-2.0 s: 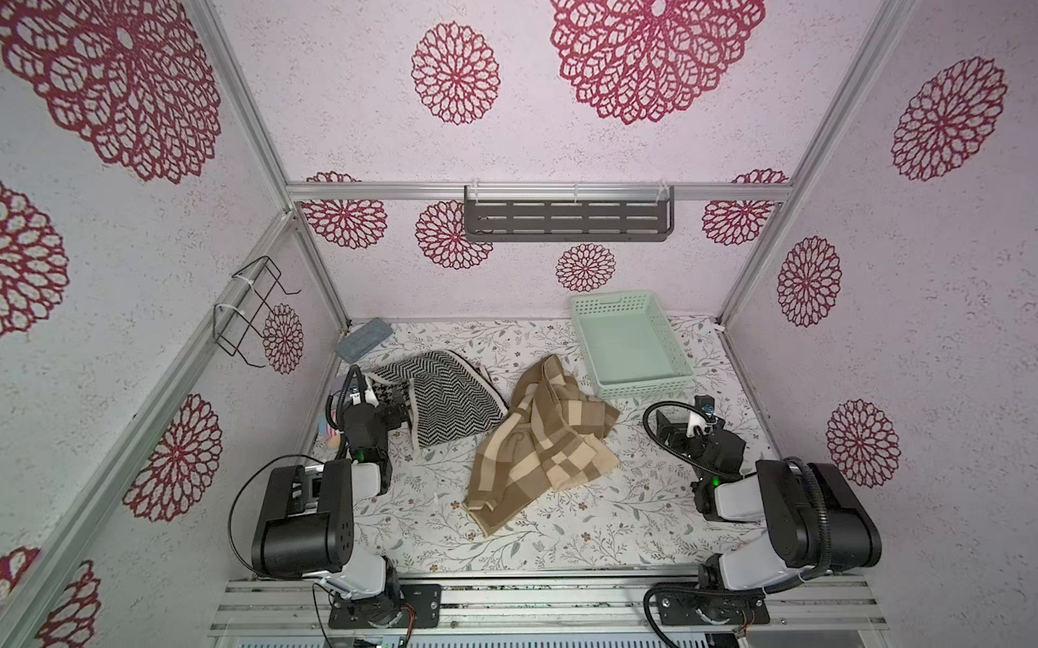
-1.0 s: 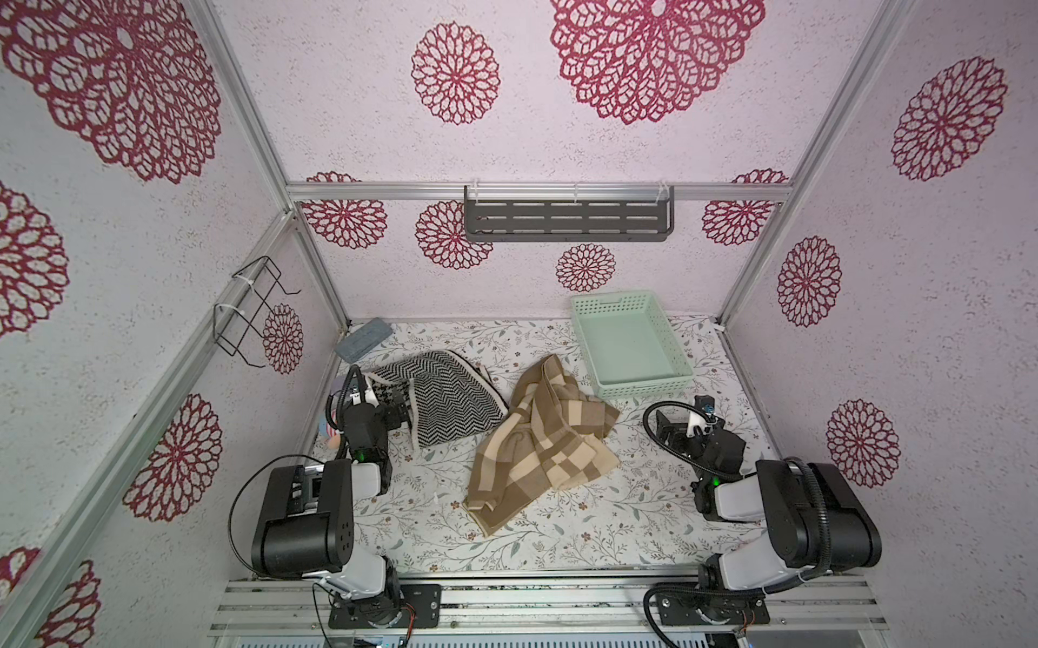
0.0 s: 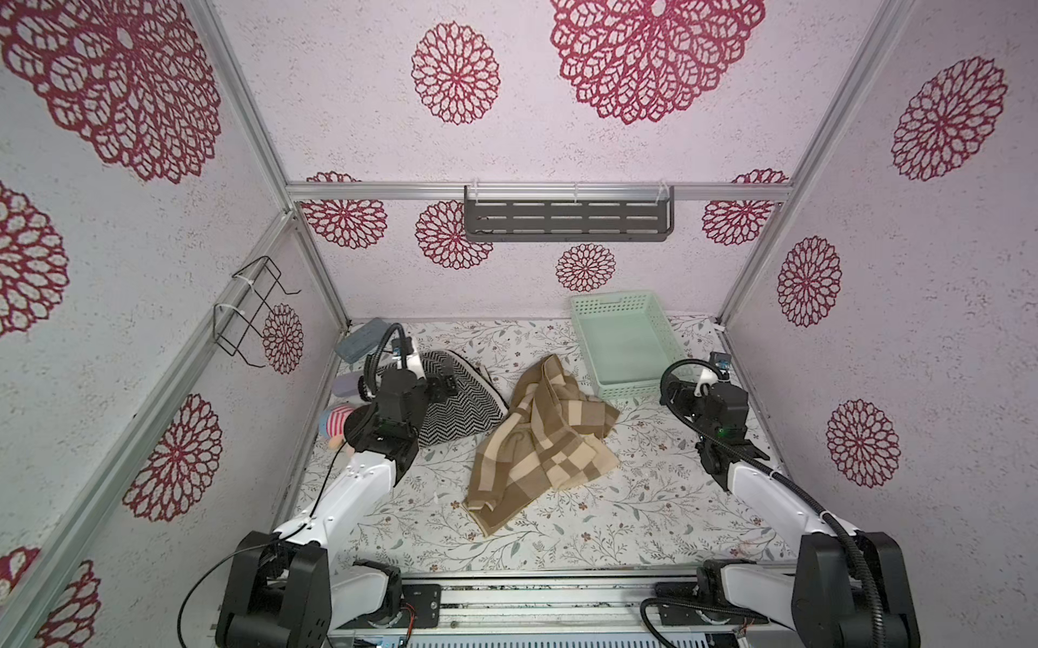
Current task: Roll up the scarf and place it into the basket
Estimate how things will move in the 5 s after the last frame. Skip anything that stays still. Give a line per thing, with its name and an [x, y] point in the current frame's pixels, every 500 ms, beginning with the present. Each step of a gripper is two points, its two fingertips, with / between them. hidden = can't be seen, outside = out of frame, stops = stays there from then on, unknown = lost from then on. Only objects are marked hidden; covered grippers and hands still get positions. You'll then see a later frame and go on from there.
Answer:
mint green basket: [629, 343] [629, 343] [637, 343] [663, 344] [682, 345] stops
robot's left gripper: [408, 364]/[449, 359] [487, 389]/[524, 392] [482, 441]/[519, 442] [469, 466]/[508, 468] [467, 476]/[501, 478] [474, 477]/[491, 477] [469, 483]/[492, 482] [472, 486]/[487, 485] [467, 471]/[469, 471] [412, 414]/[413, 414] [368, 383]/[370, 383]
robot's right gripper: [666, 375]/[708, 382] [593, 362]/[629, 360] [591, 367]/[610, 364] [634, 370]/[645, 371] [641, 368]/[668, 371] [615, 395]/[641, 397] [592, 452]/[610, 459] [580, 452]/[595, 458] [589, 446]/[590, 447] [658, 414]/[659, 414] [740, 406]/[742, 407]

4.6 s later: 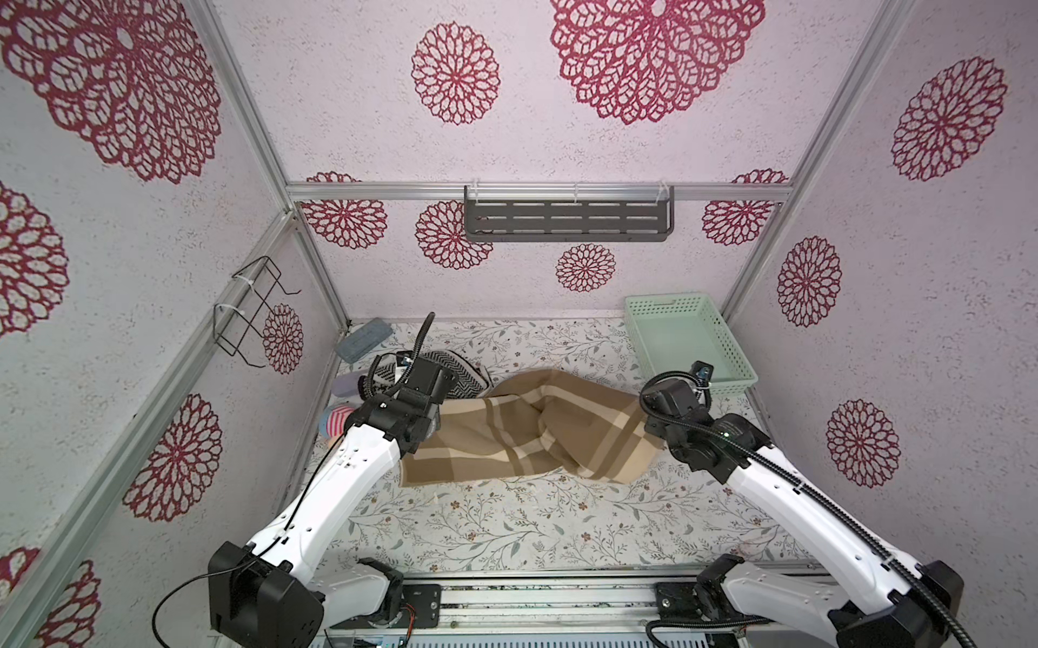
brown plaid scarf: [535, 429] [548, 432] [558, 445] [571, 446] [579, 441] [579, 440] [579, 439] [579, 439] [587, 442] [594, 445] [567, 438]
robot's left gripper: [406, 411]/[408, 410] [358, 380]/[360, 380] [334, 364]/[336, 364] [430, 352]/[444, 353] [403, 344]/[443, 343] [449, 389]/[489, 390] [480, 398]/[519, 400] [478, 395]/[516, 396] [473, 399]/[512, 400] [487, 395]/[527, 395] [467, 389]/[506, 380]
robot's right gripper: [670, 412]/[672, 413] [748, 405]/[750, 406] [789, 412]/[791, 413] [763, 412]/[765, 413] [762, 410]/[789, 421] [754, 473]/[776, 490] [742, 485]/[763, 505] [744, 474]/[755, 486] [771, 456]/[772, 457] [798, 443]/[799, 444] [673, 387]/[675, 388]

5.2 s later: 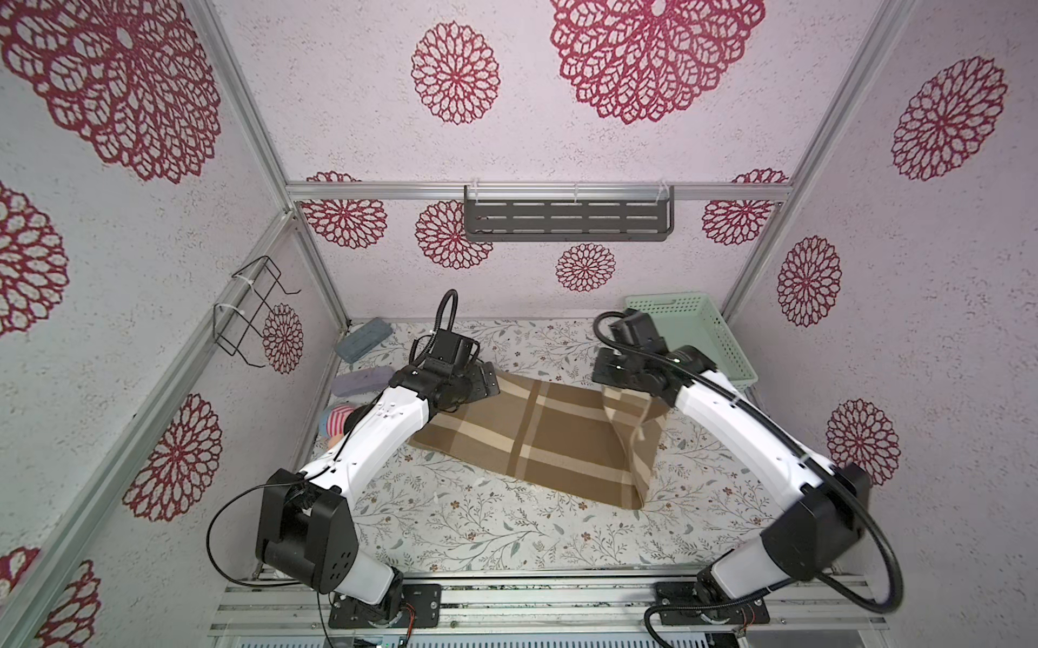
brown plaid scarf: [547, 433] [521, 429] [521, 429] [522, 429] [523, 429] [524, 429] [525, 426] [524, 421] [519, 420] [514, 422] [509, 424]
robot's left gripper: [456, 394]/[495, 381] [429, 410]/[467, 393] [469, 410]/[508, 400] [481, 413]/[515, 403] [493, 416]/[499, 414] [487, 417]/[488, 417] [474, 419]/[475, 419] [468, 427]/[469, 427] [452, 437]/[453, 437] [433, 448]/[434, 448] [421, 454]/[422, 454]
robot's right gripper: [602, 369]/[603, 369] [497, 392]/[514, 391] [545, 398]/[560, 399] [530, 425]/[544, 427] [521, 439]/[537, 440] [524, 439]/[534, 439] [553, 391]/[555, 391] [527, 314]/[529, 314] [509, 310]/[510, 309] [492, 320]/[493, 319] [474, 325]/[475, 325]

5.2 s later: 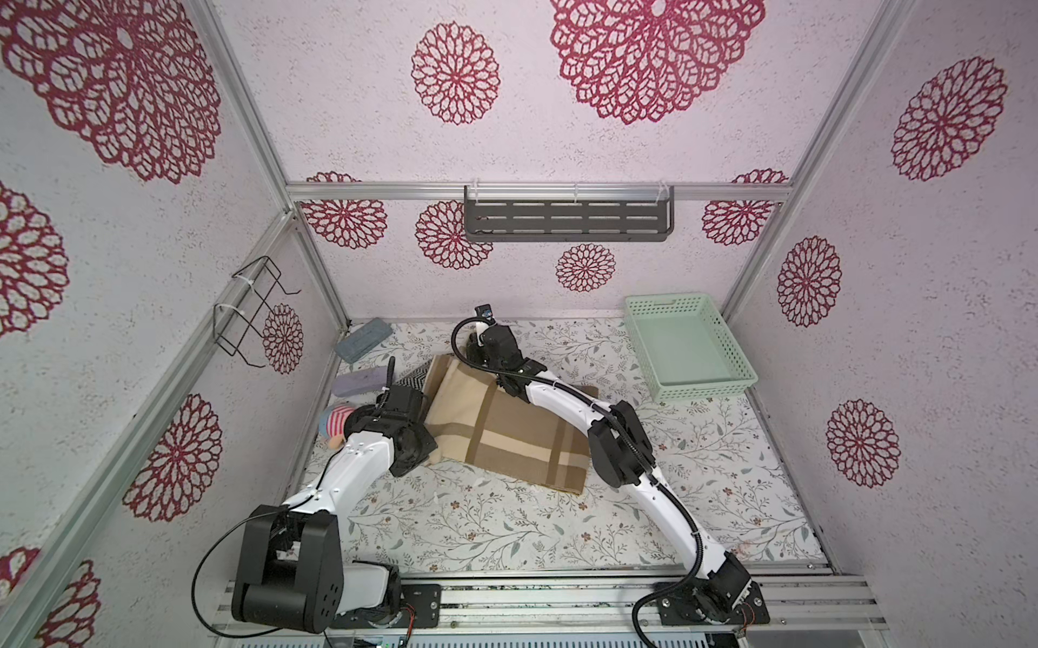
brown plaid scarf: [508, 424] [506, 422] [504, 421] [504, 421] [504, 421] [510, 424] [525, 429] [568, 446] [592, 454] stops
black and white zigzag scarf: [438, 395] [438, 395] [438, 395] [438, 395] [438, 395] [440, 395] [444, 394] [446, 389] [431, 374] stops
robot's left gripper: [419, 456]/[420, 456] [404, 460]/[424, 443] [390, 382]/[426, 364] [400, 369]/[434, 354] [372, 392]/[406, 375] [391, 400]/[418, 385] [409, 384]/[409, 383] [395, 347]/[396, 346] [366, 328]/[373, 322] [425, 360]/[456, 342] [501, 426]/[534, 422]
robot's right gripper: [472, 333]/[473, 333] [458, 321]/[478, 317] [511, 326]/[536, 325] [585, 393]/[611, 399] [583, 405]/[609, 411] [583, 409]/[596, 413] [622, 427]/[623, 428] [669, 449]/[670, 450] [692, 465]/[694, 466] [685, 464]/[700, 476] [684, 459]/[699, 472]

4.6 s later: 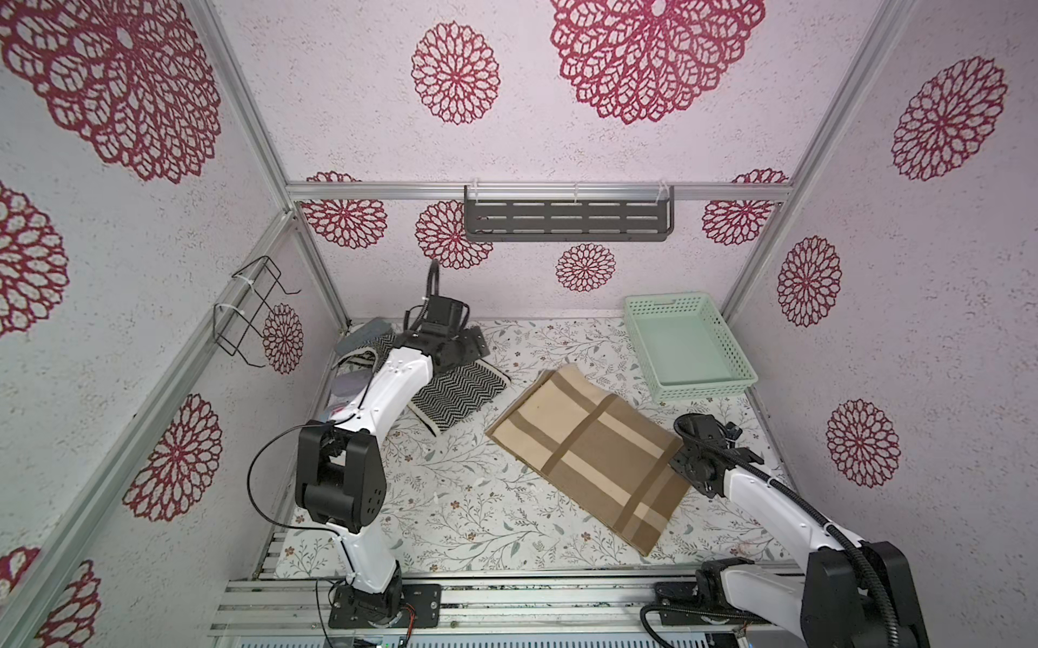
brown plaid scarf: [592, 454] [594, 450] [590, 440] [567, 412] [563, 408] stops
robot's left gripper: [449, 361]/[481, 346] [501, 429]/[533, 426] [518, 390]/[522, 390] [499, 355]/[506, 350] [503, 346]/[528, 334] [524, 408]/[552, 403] [531, 399]/[559, 396] [528, 393]/[555, 391] [549, 424]/[576, 440] [554, 448]/[572, 473] [549, 469]/[556, 479]
robot's right gripper: [685, 464]/[700, 476] [683, 460]/[698, 473] [674, 461]/[688, 474] [628, 473]/[642, 481] [635, 444]/[656, 456] [632, 444]/[652, 451] [623, 462]/[639, 469] [602, 473]/[621, 480] [633, 433]/[652, 439] [627, 433]/[640, 437] [631, 461]/[641, 466]

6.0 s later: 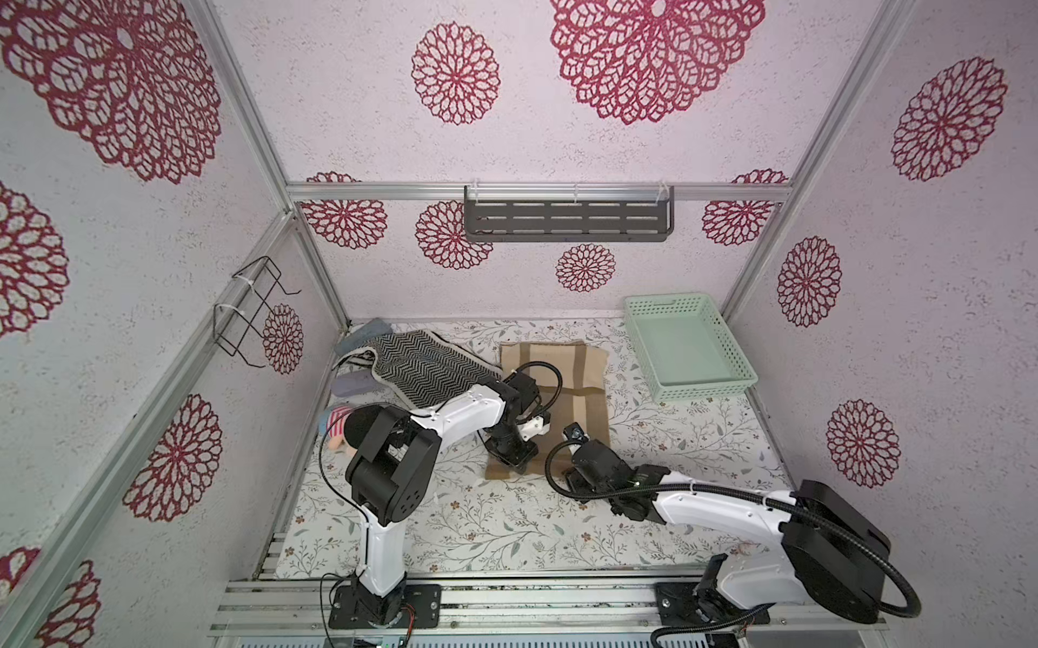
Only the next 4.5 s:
robot's left gripper: [522, 472]/[523, 473] [519, 469]/[519, 469] [515, 469]/[515, 469] [514, 468]/[516, 470] [490, 434]/[511, 446] [525, 480]/[540, 490] [521, 478]/[534, 484] [519, 466]/[530, 469] [520, 457]/[530, 458] [516, 457]/[525, 457]
robot's right gripper: [566, 474]/[590, 459] [560, 477]/[584, 459] [556, 487]/[579, 467] [564, 487]/[566, 486] [566, 487]/[568, 487] [560, 470]/[562, 471] [566, 473]/[567, 473] [565, 474]/[569, 474] [564, 471]/[576, 472] [585, 471]/[601, 471]

